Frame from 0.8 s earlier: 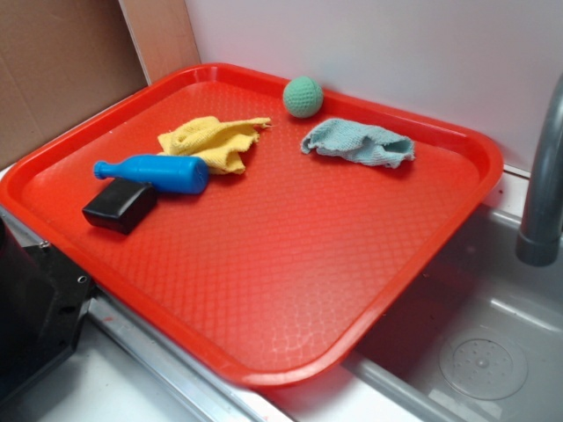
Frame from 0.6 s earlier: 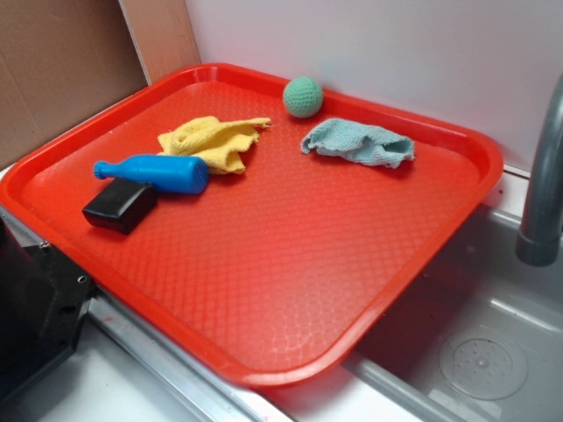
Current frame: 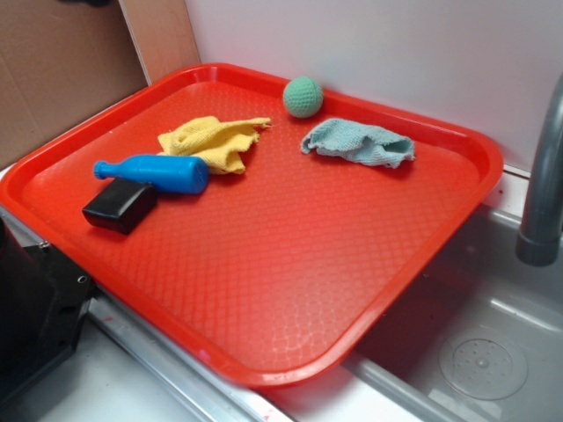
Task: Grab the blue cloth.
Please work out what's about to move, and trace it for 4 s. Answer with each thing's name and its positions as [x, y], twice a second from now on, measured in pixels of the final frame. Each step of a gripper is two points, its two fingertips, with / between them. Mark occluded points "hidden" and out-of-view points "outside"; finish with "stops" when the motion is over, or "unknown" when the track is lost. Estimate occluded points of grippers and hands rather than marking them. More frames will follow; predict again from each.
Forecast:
light blue cloth: [358, 142] [358, 142] [358, 142] [358, 142] [364, 142] [376, 143] [382, 144] [314, 110] [210, 83]
robot's right gripper: outside/[101, 2] [159, 33]/[229, 35] [241, 84]/[307, 89] [296, 114]/[357, 124] [318, 134]/[374, 147] [339, 135]/[372, 143] [346, 138]/[364, 143] [290, 99]/[306, 102] [193, 58]/[211, 60]

